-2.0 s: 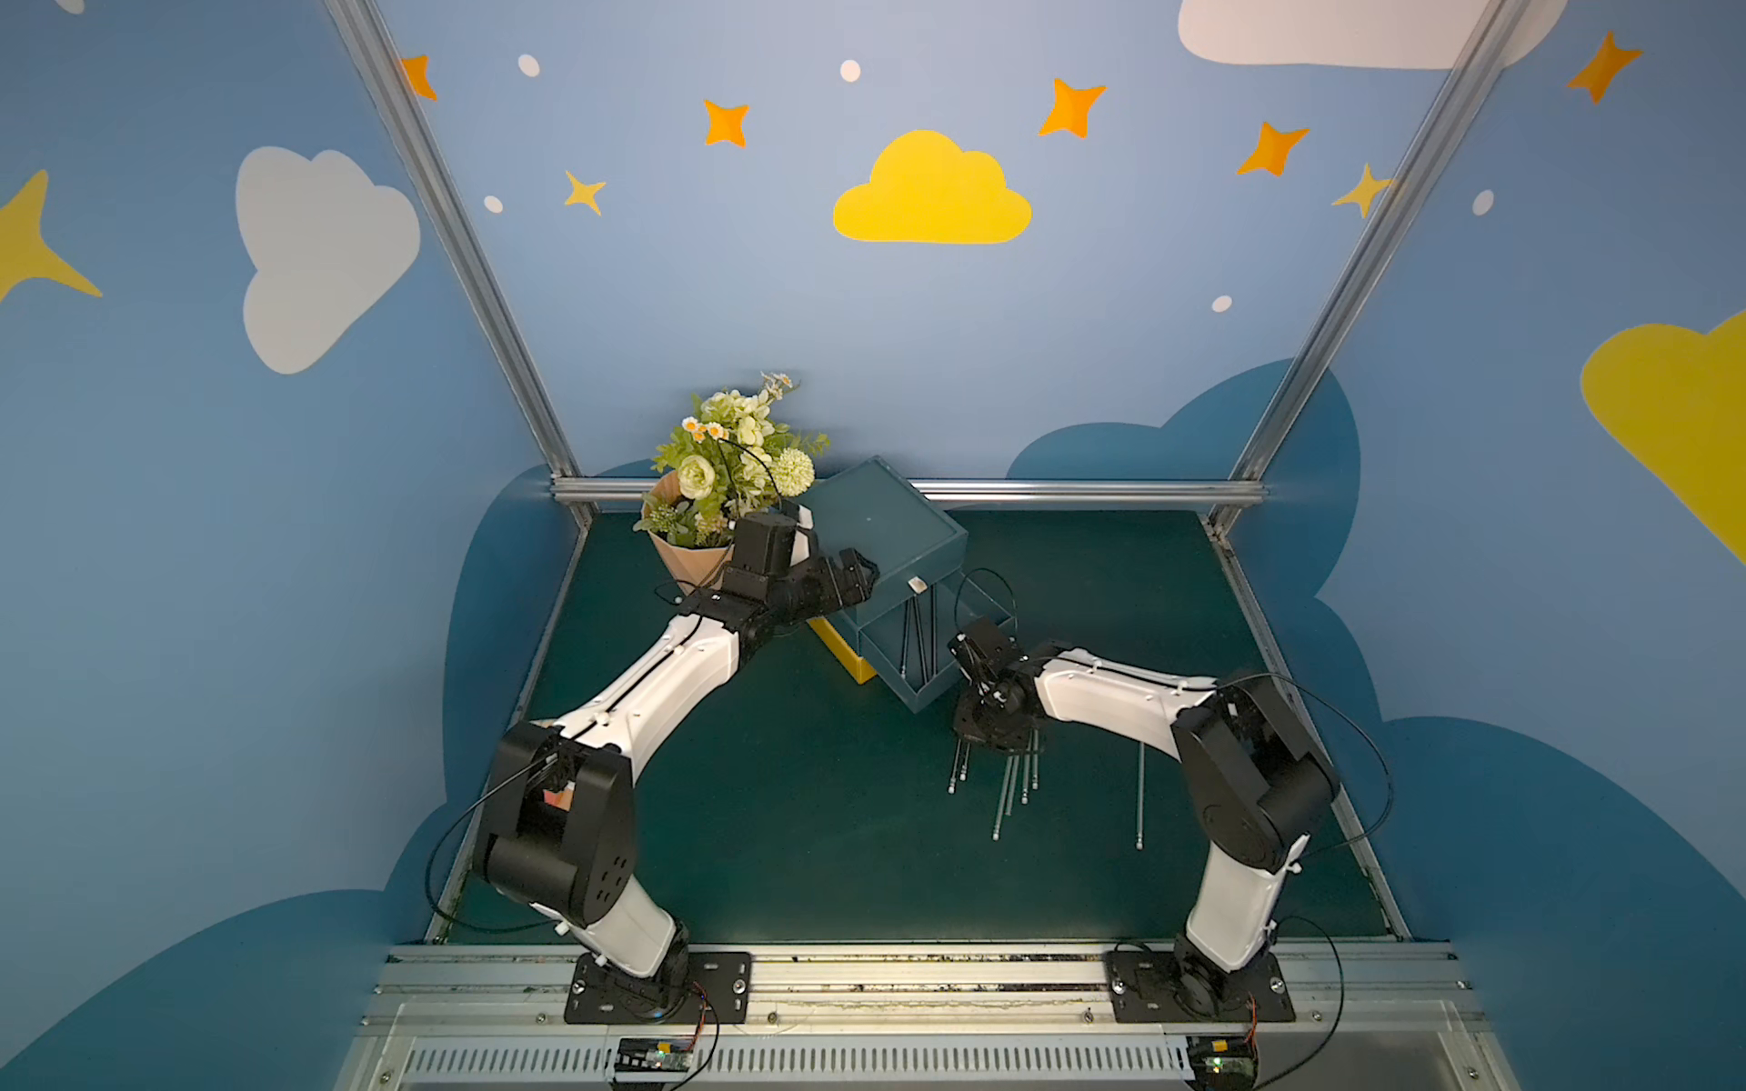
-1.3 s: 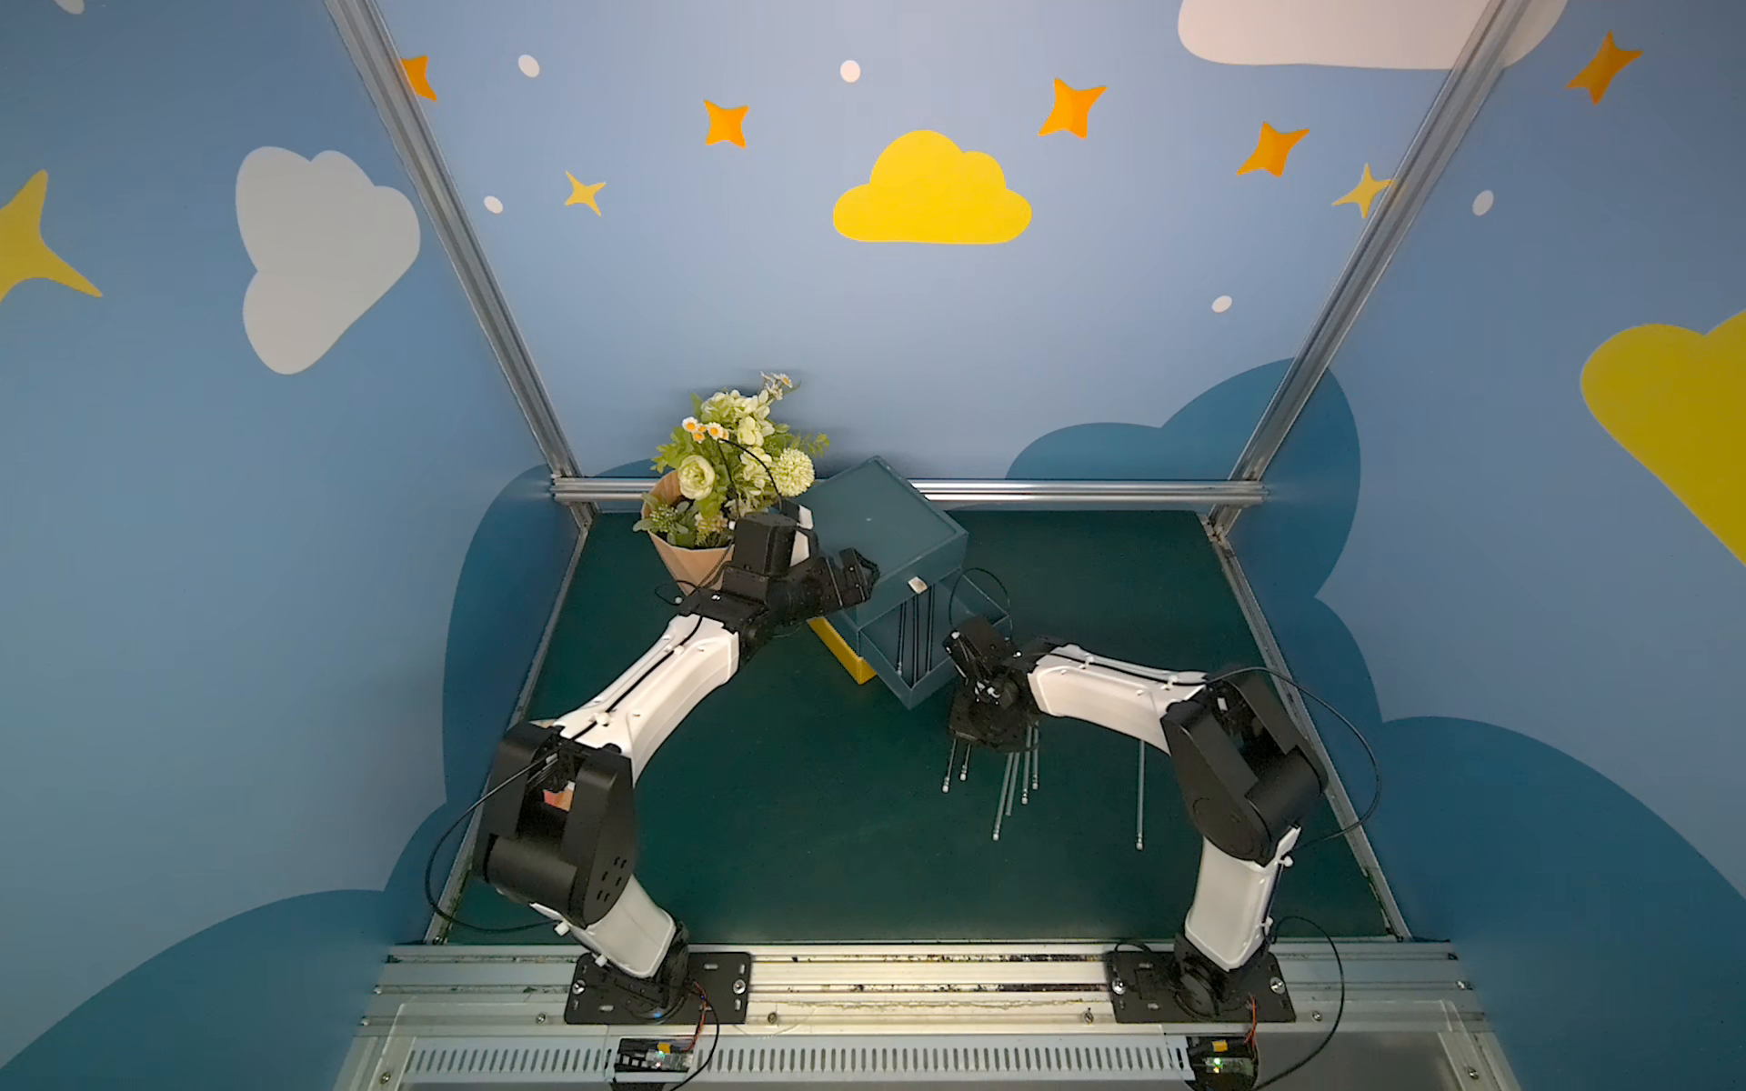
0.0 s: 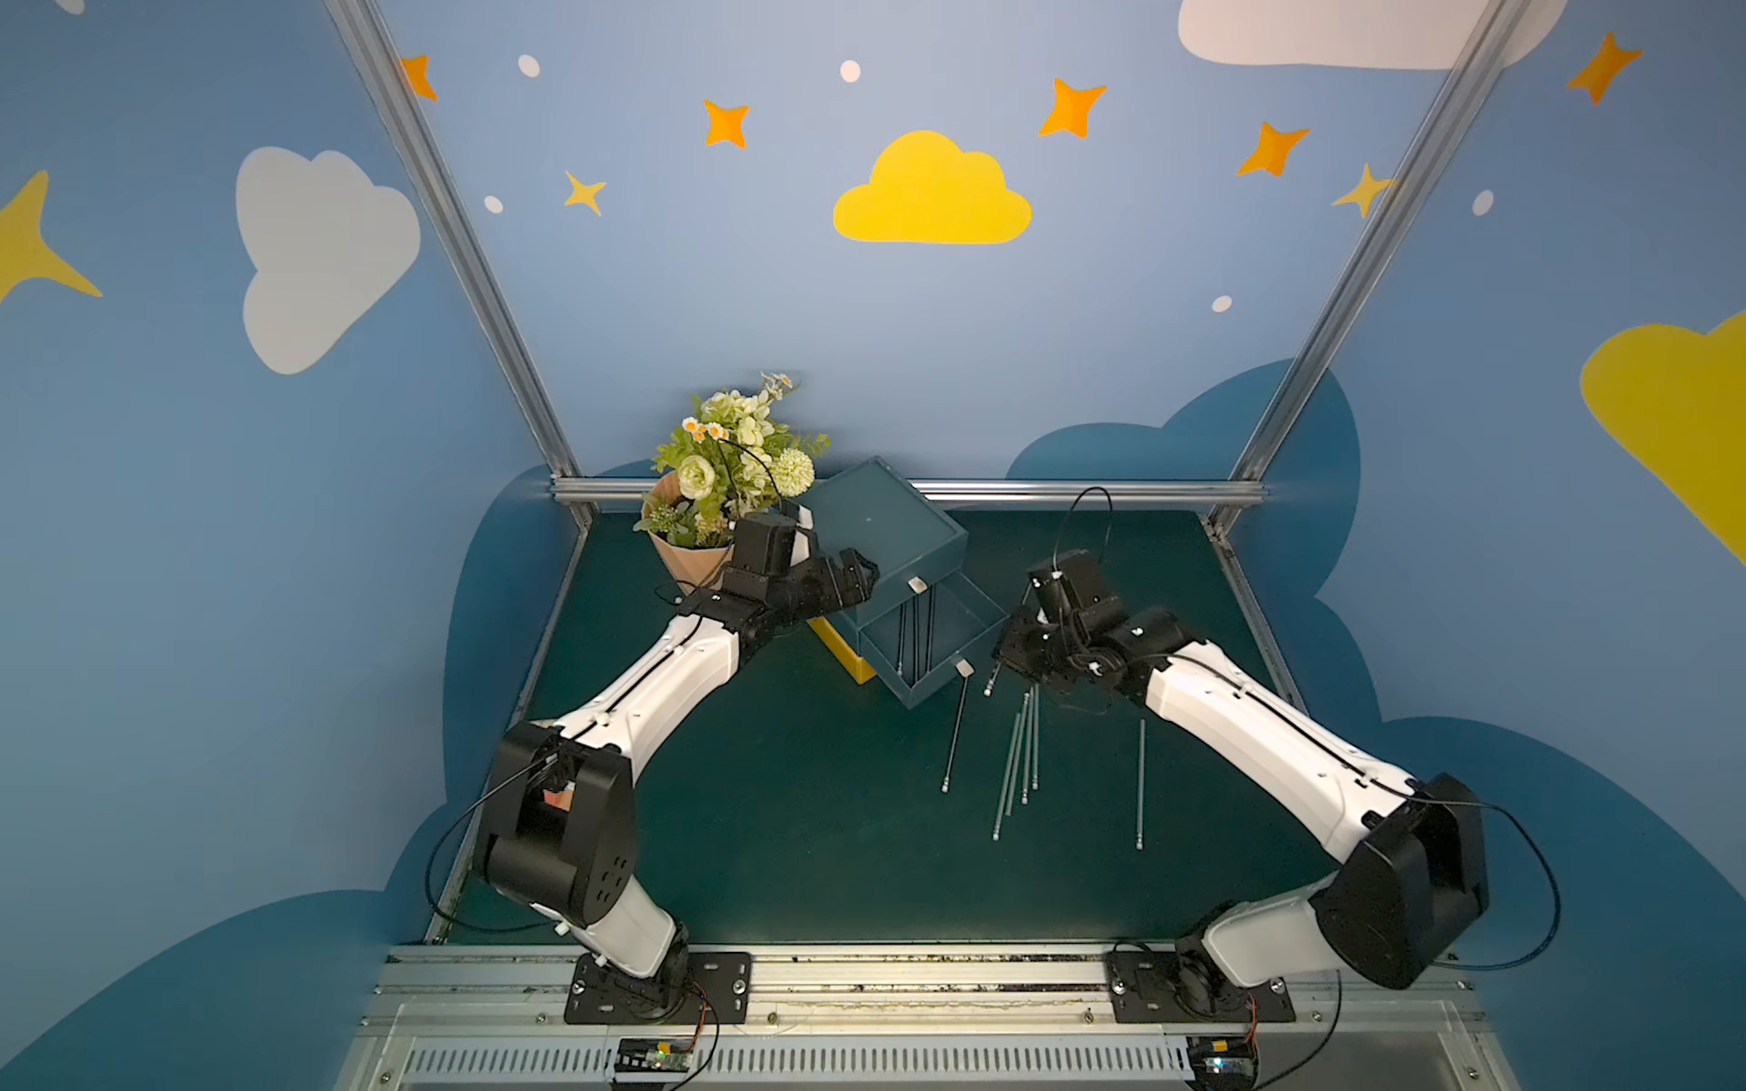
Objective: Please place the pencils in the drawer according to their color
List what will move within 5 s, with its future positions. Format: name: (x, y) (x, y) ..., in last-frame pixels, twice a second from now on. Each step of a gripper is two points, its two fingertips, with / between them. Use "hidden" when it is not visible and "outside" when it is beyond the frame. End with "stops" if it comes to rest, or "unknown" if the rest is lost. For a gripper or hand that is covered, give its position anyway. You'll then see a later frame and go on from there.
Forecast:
black pencil: (1004, 641) (954, 603) (937, 622) stops
black pencil: (955, 734) (955, 734) (955, 734) (955, 734) (955, 734) (956, 734) (960, 734) (974, 729) (1013, 707) (1011, 639) (965, 618)
right gripper: (999, 652)/(1004, 655) (946, 613)/(952, 616) (927, 628)/(938, 635) (943, 678)/(959, 687) (956, 739)/(973, 746) (943, 751)/(960, 756) (950, 753)/(962, 755) (965, 749)/(973, 749) (1002, 728)/(1010, 730) (997, 661)/(1006, 663) (954, 631)/(963, 633)

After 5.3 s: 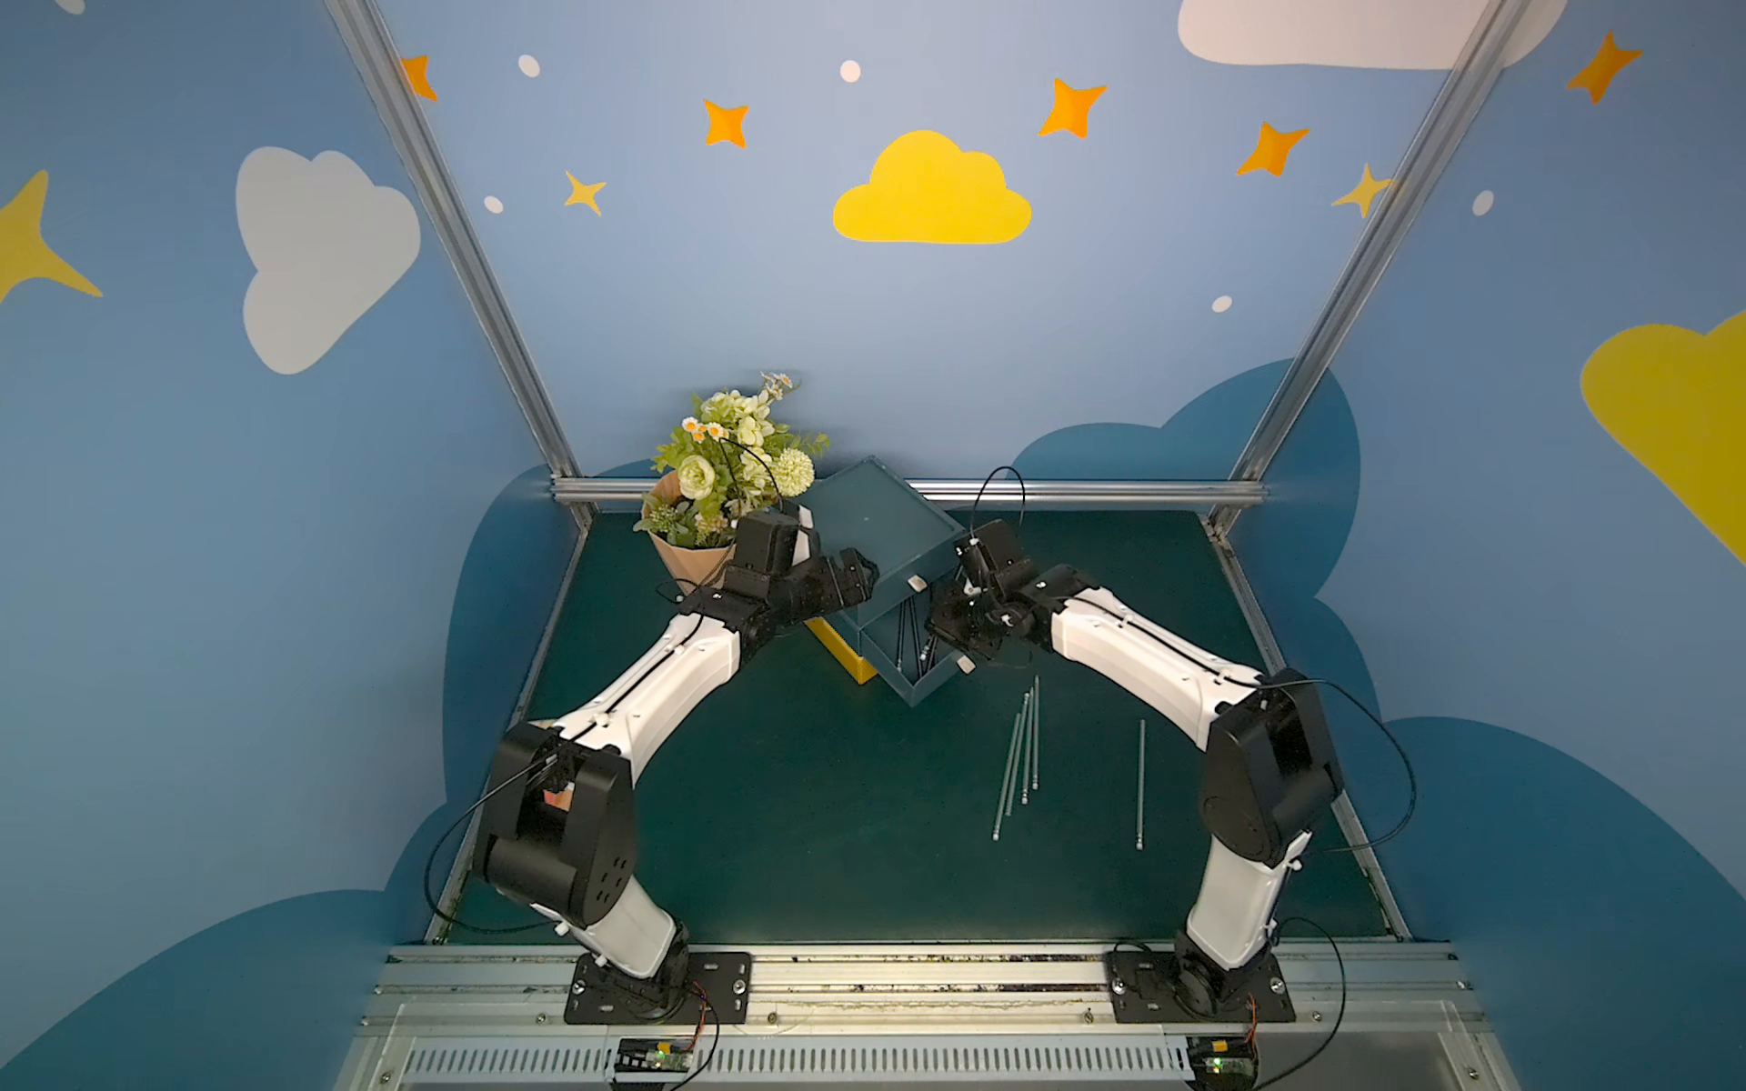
teal drawer: (922, 630) (922, 630) (922, 630) (907, 615) (883, 586) stops
right gripper: (930, 627)/(938, 630) (930, 636)/(945, 647) (994, 664)/(1005, 675) (953, 645)/(961, 654) (916, 616)/(924, 624) (931, 639)/(941, 652) (918, 636)/(927, 648) (925, 655)/(932, 664) (943, 684)/(949, 691) (947, 669)/(956, 680) (920, 629)/(933, 645)

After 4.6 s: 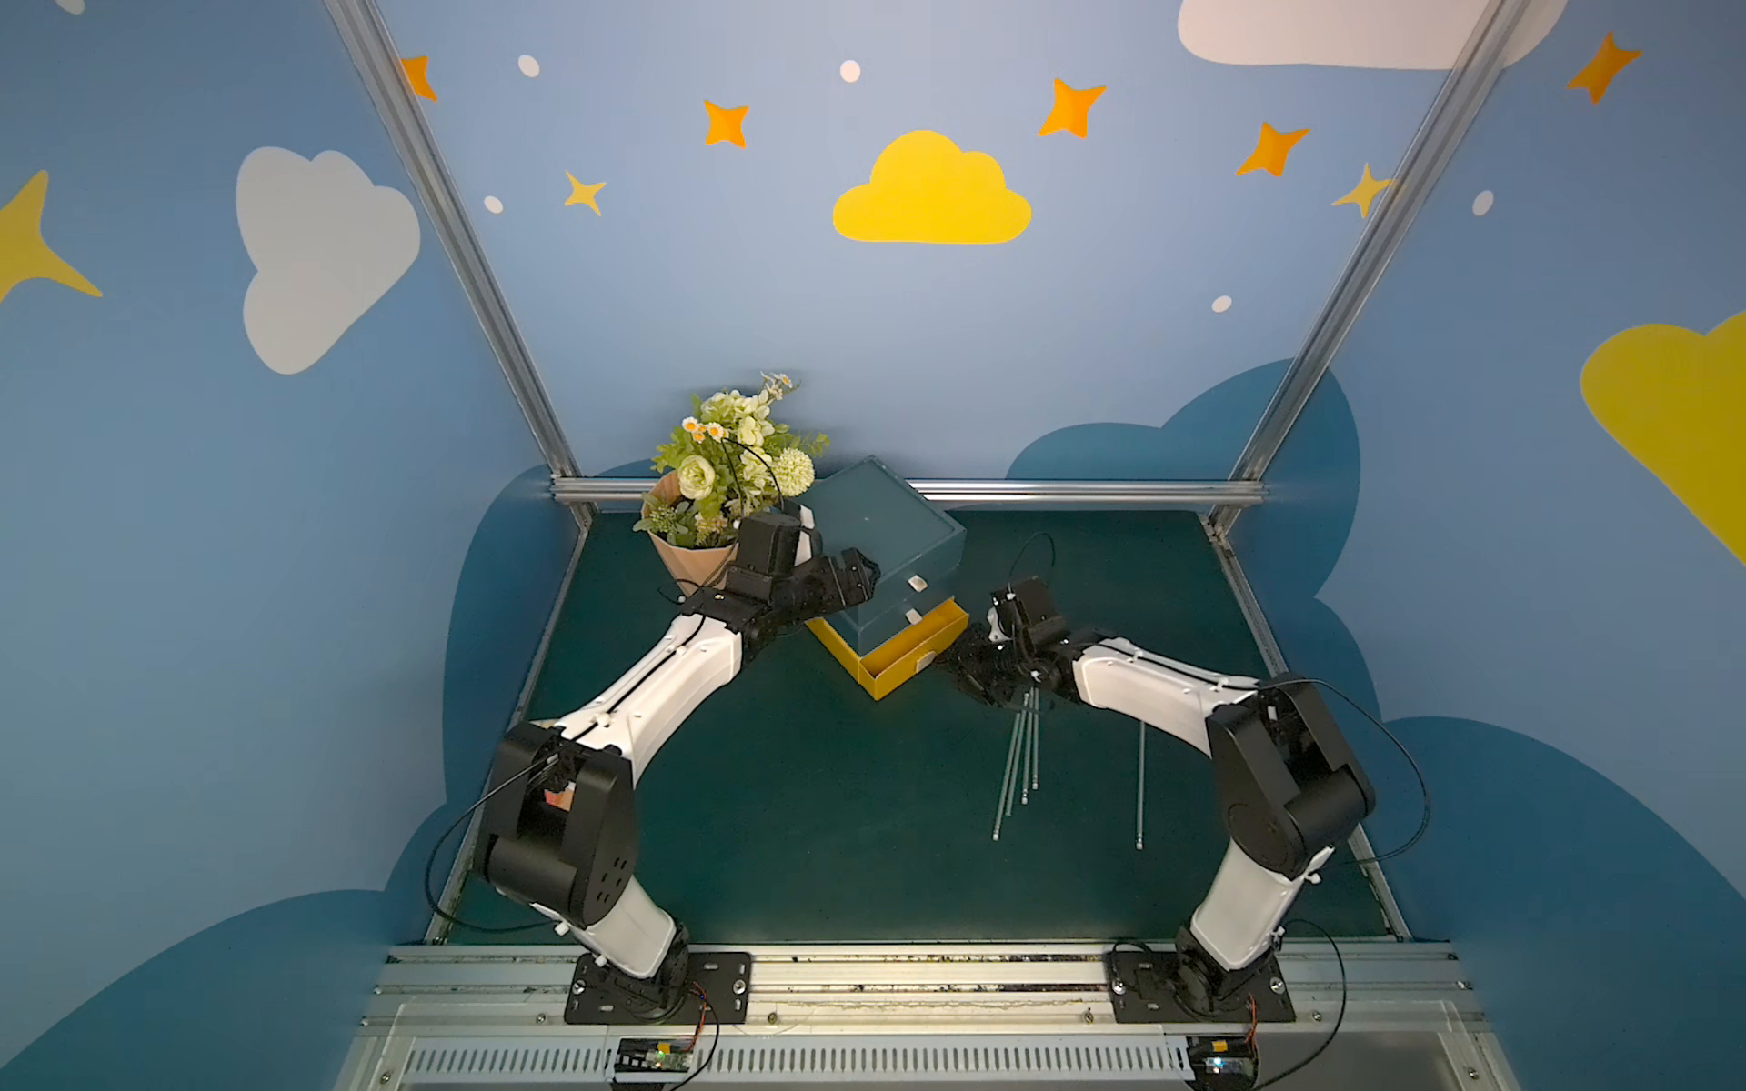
yellow drawer: (887, 630) (888, 632) (892, 636) (913, 659) stops
green pencil: (1007, 775) (1007, 775) (1007, 775) (1007, 775) (1007, 775) (1007, 775) (1007, 775) (1007, 775) (1007, 775) (1005, 759) (989, 706)
right gripper: (944, 655)/(955, 668) (920, 633)/(932, 647) (922, 646)/(930, 655) (947, 677)/(955, 682) (972, 690)/(982, 698) (995, 706)/(1007, 716) (994, 738)/(1011, 745) (1000, 742)/(1017, 747) (1006, 744)/(1015, 747) (1005, 732)/(1013, 735) (991, 681)/(999, 684)

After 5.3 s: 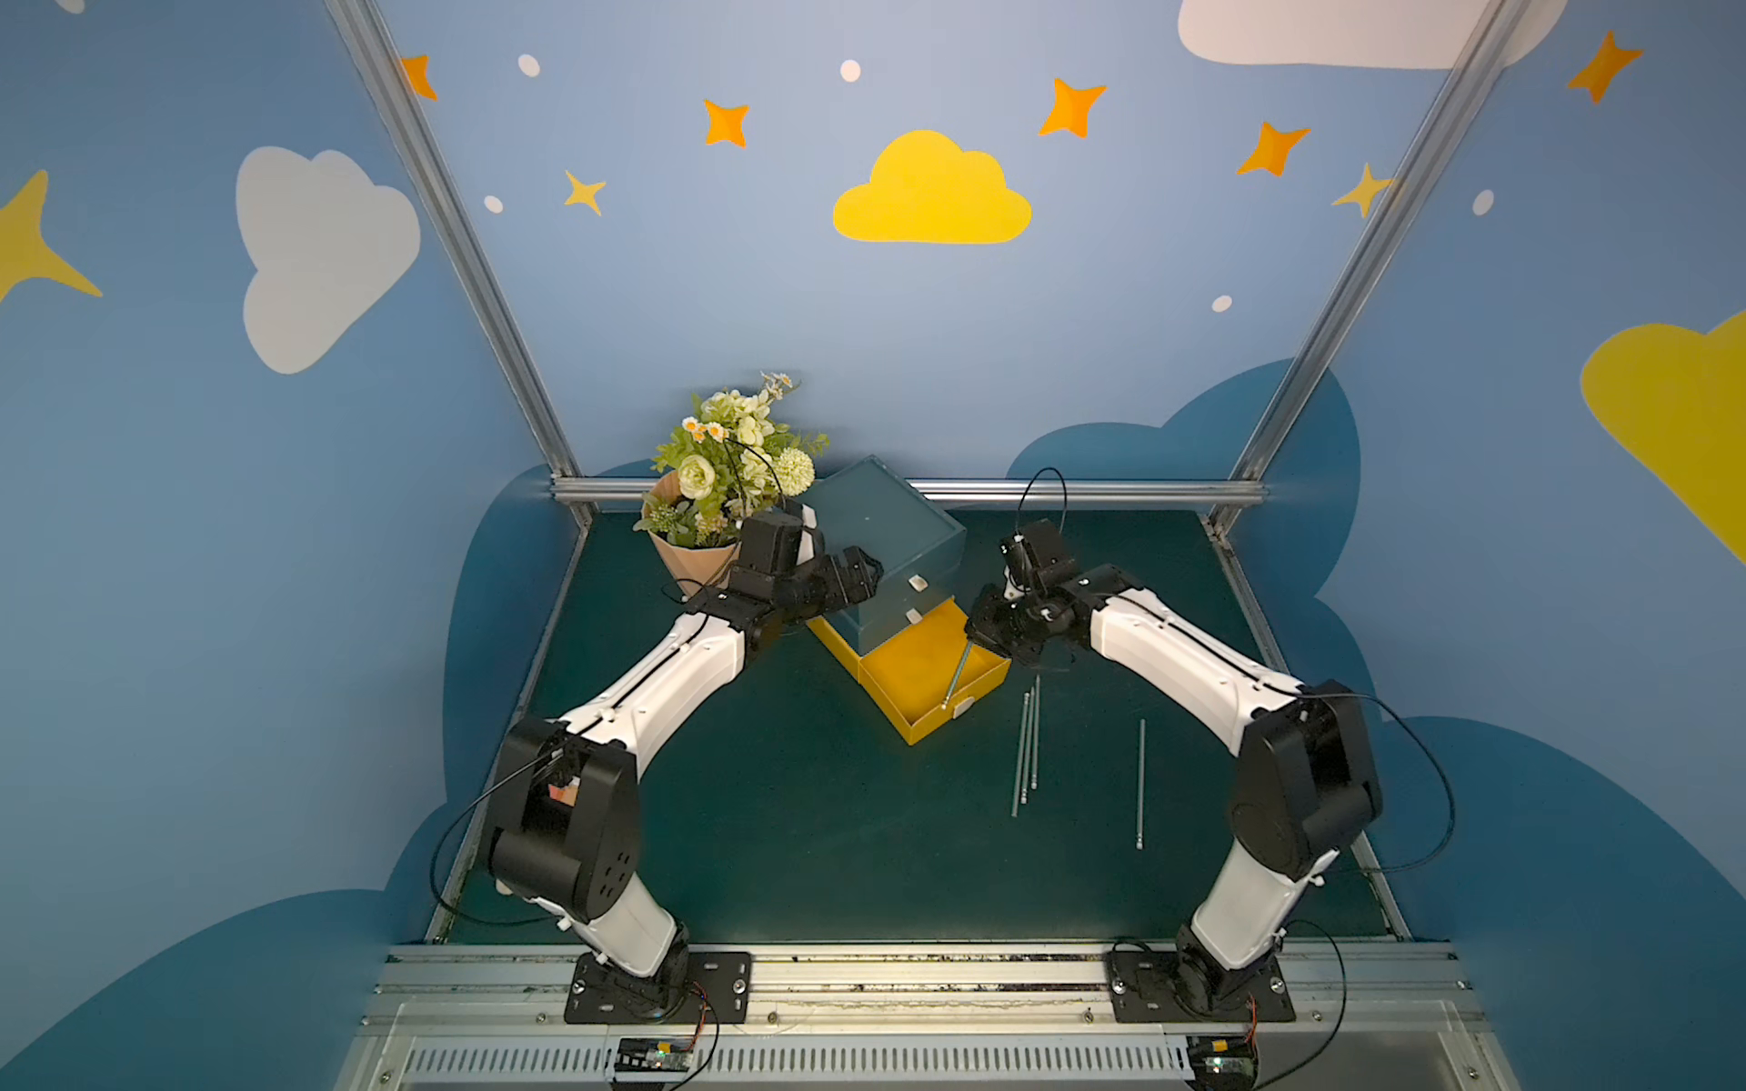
green pencil: (966, 652) (939, 655) (914, 666) stops
green pencil: (1020, 753) (1020, 753) (1020, 753) (1020, 753) (1020, 753) (1020, 753) (1018, 753) (1012, 724) (986, 671) (949, 648) (923, 661)
right gripper: (971, 630)/(979, 633) (945, 631)/(954, 635) (926, 653)/(945, 662) (976, 680)/(993, 688) (1001, 727)/(1019, 733) (1009, 741)/(1025, 744) (1014, 744)/(1023, 747) (1010, 718)/(1018, 720) (983, 664)/(991, 667) (948, 641)/(960, 646) (929, 658)/(945, 666)

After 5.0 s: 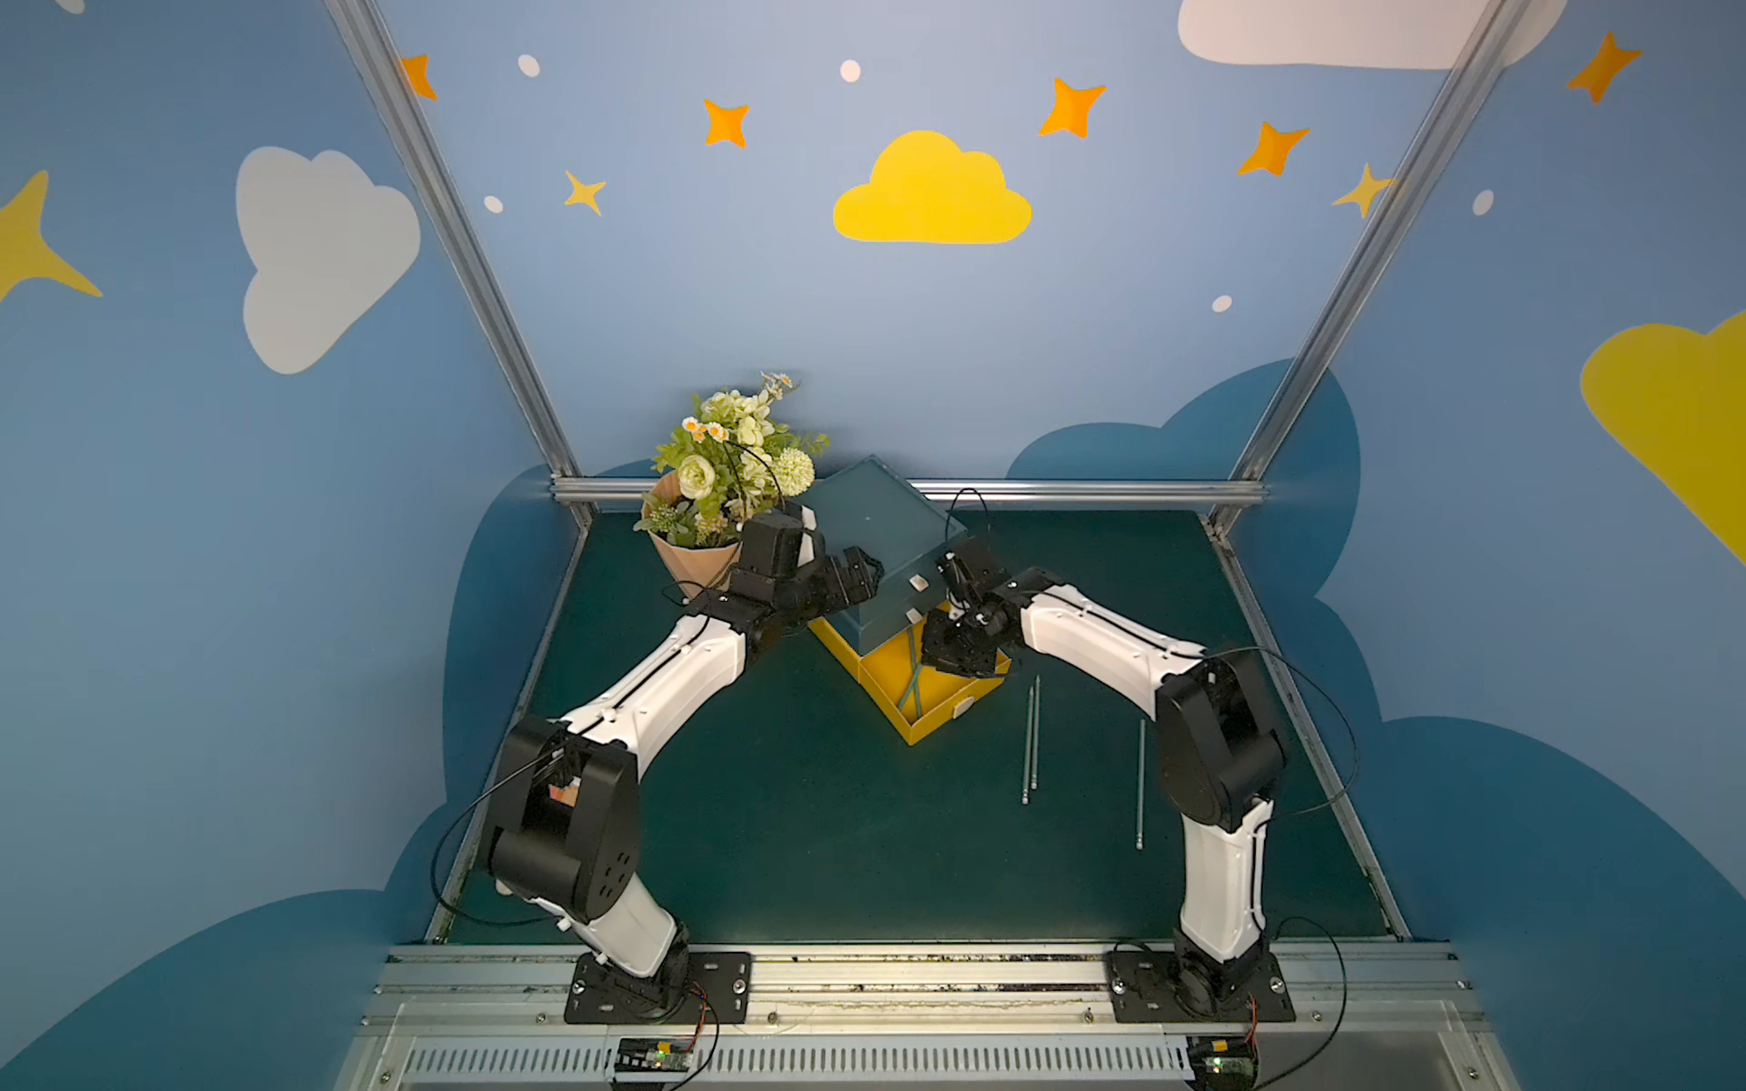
green pencil: (1029, 742) (1029, 742) (1029, 742) (1029, 742) (1026, 742) (1024, 738) (1012, 679) (963, 633) (935, 656) (934, 667) (936, 671)
right gripper: (925, 655)/(941, 663) (986, 709)/(1003, 715) (1016, 733)/(1033, 738) (1018, 738)/(1034, 741) (1020, 739)/(1030, 742) (1020, 737)/(1029, 740) (1007, 682)/(1015, 685) (958, 636)/(966, 638) (929, 653)/(938, 656) (937, 655)/(954, 663) (992, 675)/(1008, 683)

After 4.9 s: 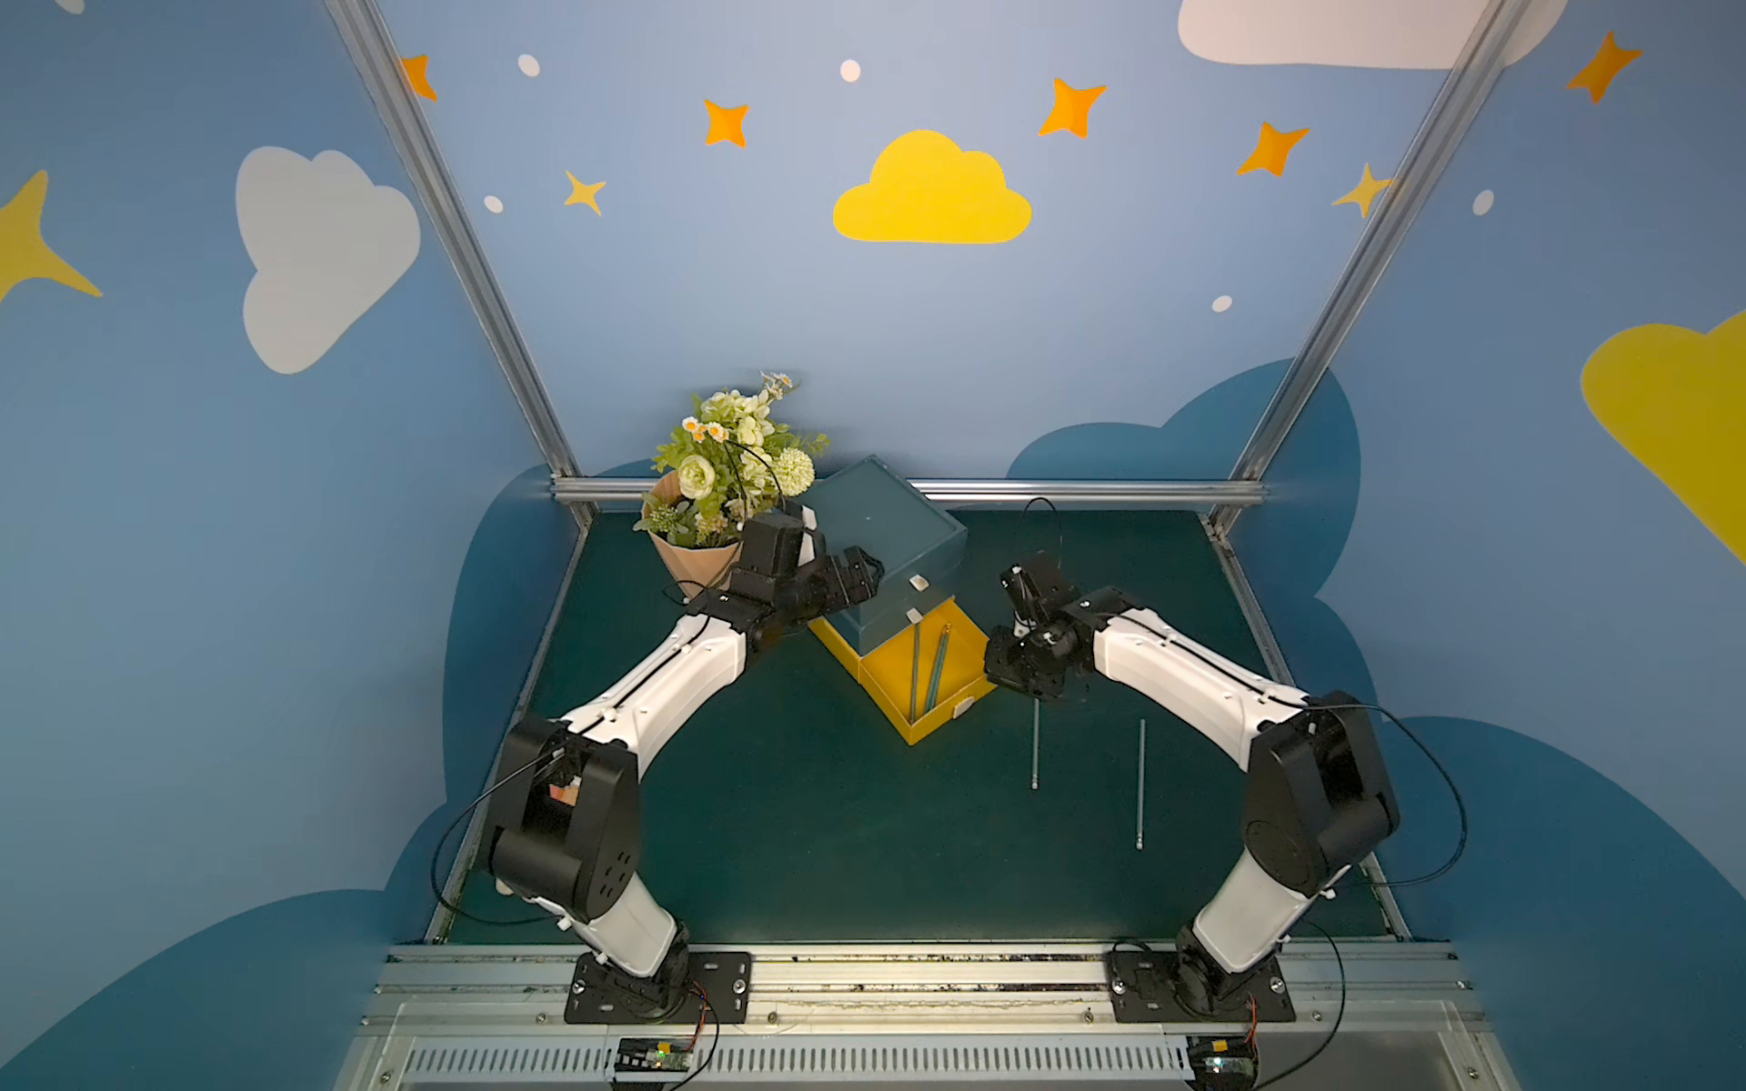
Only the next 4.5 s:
green pencil: (1037, 731) (1035, 731) (1032, 724) (1022, 690) (1011, 656) (982, 630) (947, 643) (925, 657) (930, 671) (930, 671)
right gripper: (988, 668)/(1004, 676) (1010, 703)/(1024, 708) (1027, 724)/(1037, 727) (1016, 691)/(1026, 694) (1006, 658)/(1014, 661) (977, 636)/(985, 638) (939, 649)/(948, 651) (919, 657)/(936, 666) (999, 657)/(1015, 666) (1080, 698)/(1097, 709)

